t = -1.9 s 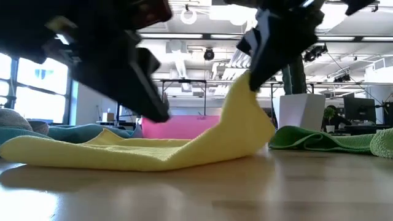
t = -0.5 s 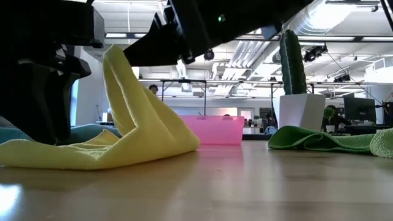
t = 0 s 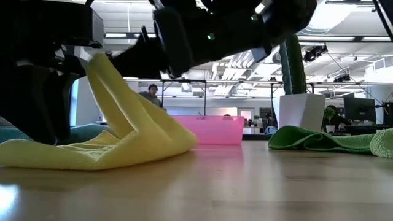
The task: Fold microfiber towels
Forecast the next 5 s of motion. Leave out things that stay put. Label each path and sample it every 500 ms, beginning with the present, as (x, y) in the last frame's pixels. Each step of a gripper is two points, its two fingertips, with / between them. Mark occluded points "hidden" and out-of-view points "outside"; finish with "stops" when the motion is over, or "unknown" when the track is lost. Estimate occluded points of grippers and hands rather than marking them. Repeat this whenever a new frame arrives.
yellow microfiber towel: (106, 131) (103, 136) (98, 147) (100, 150) (102, 152) (116, 153) (136, 152) (136, 152) (139, 150) (155, 151) (165, 152)
robot's left gripper: (63, 140)/(49, 146) (61, 141)/(48, 147) (38, 126)/(18, 131) (102, 89)/(95, 90) (99, 131)/(96, 134) (111, 143)/(107, 149) (163, 128)/(159, 134) (108, 135)/(101, 137) (94, 153)/(91, 158) (132, 145)/(127, 152) (122, 118)/(115, 119)
robot's right gripper: (96, 71)/(96, 71) (93, 88)/(95, 88) (124, 91)/(128, 91) (176, 132)/(174, 125) (184, 140)/(181, 135) (217, 157)/(210, 153) (243, 115)/(235, 112) (208, 130)/(201, 124) (206, 153)/(199, 148) (228, 158)/(223, 153) (227, 111)/(223, 109)

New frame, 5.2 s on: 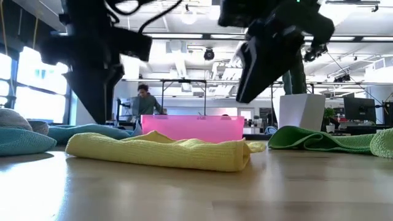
yellow microfiber towel: (165, 152) (165, 152) (165, 152) (164, 151) (161, 150) (160, 150) (160, 150) (160, 150) (161, 150) (169, 145) (189, 129)
robot's left gripper: (105, 121)/(99, 125) (97, 129)/(92, 131) (119, 118)/(121, 113) (118, 151)/(124, 144) (127, 153)/(134, 140) (108, 155)/(111, 137) (117, 150)/(122, 131) (125, 150)/(130, 132) (132, 159)/(137, 152) (147, 137)/(147, 137) (188, 92)/(188, 92)
robot's right gripper: (245, 102)/(240, 102) (284, 88)/(278, 88) (292, 91)/(286, 91) (290, 89)/(283, 90) (292, 89)/(285, 90) (292, 89)/(285, 90) (293, 88)/(286, 90) (292, 88)/(285, 89) (289, 87)/(282, 88) (296, 88)/(288, 89) (303, 87)/(294, 89)

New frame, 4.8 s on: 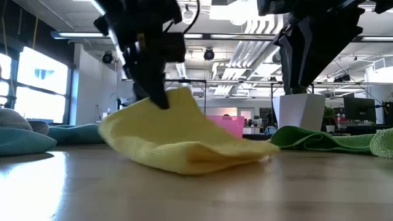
yellow microfiber towel: (179, 136) (202, 118) (216, 115) (219, 107) (199, 111) (187, 120) (189, 129) (190, 133) stops
robot's left gripper: (167, 111)/(167, 110) (194, 89)/(194, 89) (203, 100)/(203, 100) (213, 85)/(213, 85) (187, 101)/(187, 101) (175, 110)/(176, 110) (166, 108)/(172, 111) (187, 99)/(192, 95) (163, 88)/(158, 80) (100, 83)/(85, 78) (109, 79)/(100, 76)
robot's right gripper: (302, 87)/(293, 89) (303, 87)/(294, 89) (301, 89)/(292, 89) (300, 89)/(291, 89) (299, 88)/(291, 89) (299, 88)/(291, 88) (300, 89)/(292, 89) (328, 94)/(324, 91) (313, 95)/(313, 89) (296, 130)/(299, 122) (297, 143)/(299, 138)

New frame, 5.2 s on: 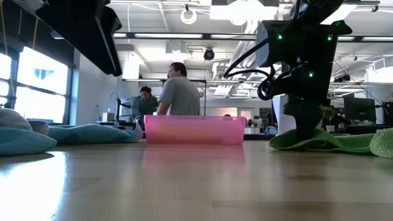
green microfiber towel: (322, 142) (298, 128) (286, 122) (274, 117) (269, 117) (264, 114) (259, 110) (254, 108) (251, 107) (247, 103) (243, 102)
robot's left gripper: (119, 75)/(112, 74) (154, 53)/(153, 51) (196, 35)/(203, 34) (197, 62)/(204, 65) (199, 71)/(199, 71) (179, 83)/(179, 83) (179, 60)/(179, 60) (183, 25)/(183, 25) (170, 23)/(170, 23) (163, 10)/(163, 10) (156, 19)/(156, 19)
robot's right gripper: (302, 143)/(302, 143) (245, 95)/(245, 95) (216, 70)/(216, 70) (215, 70)/(215, 70) (215, 69)/(215, 70) (251, 64)/(245, 69) (239, 114)/(238, 108) (204, 65)/(212, 65) (232, 95)/(237, 90) (264, 112)/(266, 103) (277, 123)/(276, 120)

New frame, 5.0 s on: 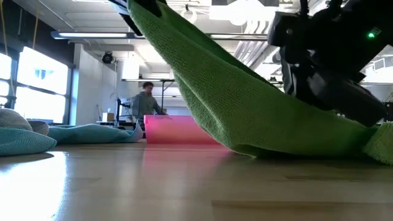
green microfiber towel: (243, 102) (242, 91) (232, 82) (211, 74) (200, 68) (201, 67) (202, 65) (200, 67) (198, 68) (198, 70) (190, 73)
robot's left gripper: (156, 19)/(156, 19) (143, 22)/(143, 22) outside (164, 0)/(164, 0) outside outside outside outside (153, 3)/(153, 3) outside (75, 17)/(75, 17)
robot's right gripper: (277, 123)/(276, 120) (275, 74)/(275, 74) (253, 19)/(253, 19) (245, 9)/(245, 9) (247, 10)/(247, 10) outside outside outside (246, 5)/(246, 5) (247, 8)/(247, 8) (289, 30)/(289, 30)

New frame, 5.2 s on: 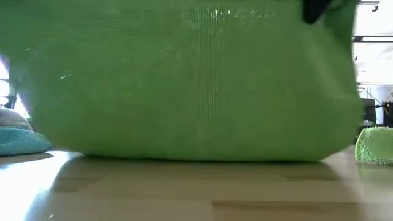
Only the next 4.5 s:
green microfiber towel: (187, 74) (196, 83) (190, 85) (187, 85) (192, 81) (197, 74) (194, 71) (193, 75) (188, 97) (198, 124)
robot's left gripper: outside outside outside outside outside outside outside outside (26, 24)/(26, 24) (113, 90)/(113, 90)
robot's right gripper: (312, 27)/(312, 27) (370, 52)/(370, 52) (384, 80)/(384, 80) (266, 11)/(266, 11) (233, 22)/(233, 22) (230, 10)/(230, 10) (272, 8)/(272, 8) (321, 23)/(321, 23) (344, 69)/(344, 69) (304, 107)/(304, 107)

